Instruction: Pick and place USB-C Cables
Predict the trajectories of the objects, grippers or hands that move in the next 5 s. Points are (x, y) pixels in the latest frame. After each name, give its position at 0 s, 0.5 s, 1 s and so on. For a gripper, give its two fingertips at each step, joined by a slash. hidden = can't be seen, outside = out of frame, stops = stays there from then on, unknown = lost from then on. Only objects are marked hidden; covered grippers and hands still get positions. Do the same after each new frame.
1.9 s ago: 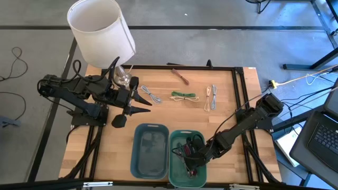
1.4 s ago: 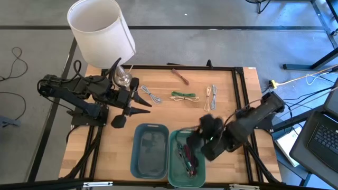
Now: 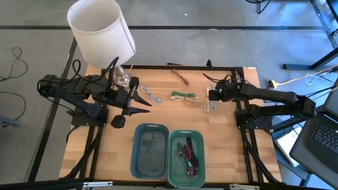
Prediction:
light blue coiled cable: (214, 97) (215, 97) (216, 97) (214, 94) (211, 91) (193, 95) (173, 101) (156, 105) (155, 107) (153, 108) (138, 123)
robot's left gripper: (151, 107)/(150, 111) (151, 106)/(150, 111) (152, 105)/(150, 110) (152, 106)/(150, 110) (152, 105)/(150, 110) (153, 107)/(152, 111) (161, 101)/(159, 109) (162, 105)/(159, 115) (160, 110)/(160, 110) (160, 110)/(160, 111) (145, 123)/(145, 124)
robot's right gripper: (214, 97)/(218, 97) (212, 98)/(217, 98) (214, 98)/(218, 98) (214, 96)/(214, 96) (213, 90)/(213, 90) (181, 111)/(181, 111) (161, 108)/(161, 108) (158, 105)/(158, 105) (157, 108)/(157, 107) (170, 107)/(172, 98) (201, 112)/(206, 103)

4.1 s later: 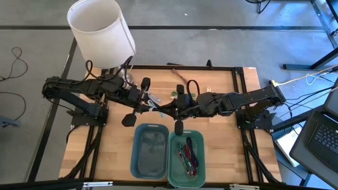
light blue coiled cable: (155, 108) (153, 108) (134, 127) (140, 131) (147, 135) (149, 140) (150, 145) (155, 147) (159, 148) stops
robot's left gripper: (161, 110)/(160, 110) (160, 111)/(159, 111) (139, 130)/(139, 130) (132, 152)/(132, 152) (146, 140)/(146, 141) (159, 141)/(159, 141) (156, 148)/(156, 148) (158, 144)/(158, 145) (161, 146)/(164, 147) (167, 136)/(169, 137) (153, 105)/(155, 108)
robot's right gripper: (158, 108)/(158, 108) (177, 107)/(180, 96) (202, 110)/(207, 102) (201, 101)/(206, 93) (198, 104)/(204, 96) (201, 108)/(206, 100) (207, 104)/(211, 95) (210, 104)/(213, 94) stops

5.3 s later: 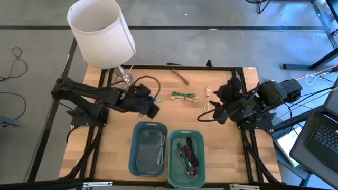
light grey coiled cable: (151, 94) hidden hidden (151, 94) (151, 94) (151, 94) (151, 94) (151, 94) (153, 95) (157, 96) (164, 94)
robot's left gripper: (153, 98)/(155, 100) (157, 98)/(159, 99) (162, 100)/(163, 100) (154, 102)/(155, 102) (153, 97)/(158, 96) (147, 98)/(154, 96) (148, 98)/(154, 96) (149, 98)/(154, 96) (154, 97)/(154, 97) (159, 99)/(159, 99) (165, 93)/(165, 93)
robot's right gripper: (209, 101)/(214, 93) (209, 100)/(214, 92) (210, 103)/(214, 95) (211, 108)/(214, 99) (211, 110)/(214, 100) stops

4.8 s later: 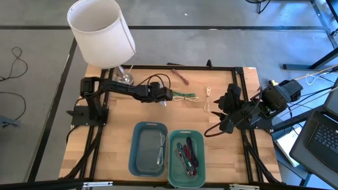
dark navy coiled cable: (192, 152) (192, 152) (193, 152) (193, 152) (196, 152) (202, 153) stops
light grey coiled cable: (160, 95) (170, 92) (163, 113) (157, 134) (153, 150) (154, 147) (149, 146) stops
blue plastic bin: (148, 149) (148, 149) (150, 149) (153, 149) stops
green plastic bin: (186, 158) (186, 158) (188, 158) (189, 158) (192, 158) (199, 159) stops
robot's left gripper: (163, 96)/(163, 96) (167, 97)/(167, 97) (150, 136)/(151, 136) (147, 150)/(147, 150) (155, 151)/(155, 151) (154, 149)/(157, 151) (153, 142)/(157, 144) (152, 120)/(154, 122) (138, 99)/(141, 105) (138, 95)/(141, 101) (137, 91)/(140, 98)
robot's right gripper: (212, 112)/(214, 102) (212, 112)/(214, 102) (211, 109)/(214, 100) (210, 104)/(214, 95) (210, 104)/(213, 95) (210, 106)/(213, 97) (210, 106)/(213, 97) (209, 106)/(213, 97) (206, 103)/(211, 95) (208, 99)/(213, 95) (207, 99)/(212, 97)

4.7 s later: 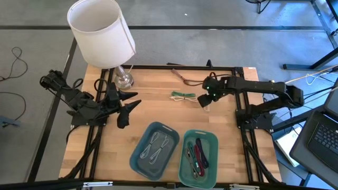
white coiled cable: (208, 99) (208, 99) (208, 99) (208, 99) (204, 101) (191, 106) (177, 111) (171, 106) (167, 103) (166, 103) (164, 103)
robot's left gripper: (138, 94)/(141, 101) (136, 89)/(140, 96) (136, 89)/(140, 96) (136, 89)/(140, 96) (137, 91)/(140, 97) (142, 95)/(144, 101) (160, 103)/(160, 110) (166, 107)/(164, 114) (166, 103)/(165, 111) (168, 103)/(166, 110) (168, 108)/(168, 108)
robot's right gripper: (204, 101)/(208, 99) (206, 98)/(212, 96) (202, 98)/(210, 97) (206, 97)/(209, 97) (207, 95)/(207, 95) (202, 97)/(202, 97) (177, 110)/(177, 110) (168, 107)/(168, 107) (167, 104)/(167, 104) (164, 101)/(164, 101) (164, 103)/(164, 103)

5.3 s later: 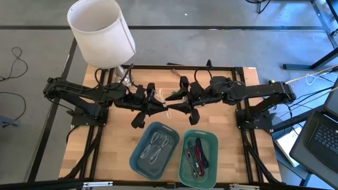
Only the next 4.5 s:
white coiled cable: (164, 103) (157, 130) (158, 148) (160, 145) (159, 147) (158, 149) (159, 153) (161, 156) stops
robot's left gripper: (168, 108)/(168, 109) (154, 136)/(153, 137) (157, 154)/(157, 154) (163, 146)/(163, 146) (156, 146)/(156, 146) (156, 153)/(156, 153) (156, 150)/(160, 154) (158, 132)/(160, 135) (148, 107)/(149, 112) (148, 107)/(148, 113)
robot's right gripper: (167, 106)/(165, 99) (189, 113)/(190, 101) (190, 113)/(191, 103) (190, 114)/(191, 104) (191, 114)/(191, 104) (190, 112)/(191, 103) (190, 112)/(191, 103) (191, 113)/(192, 103) (189, 100)/(192, 91) (180, 89)/(184, 83)

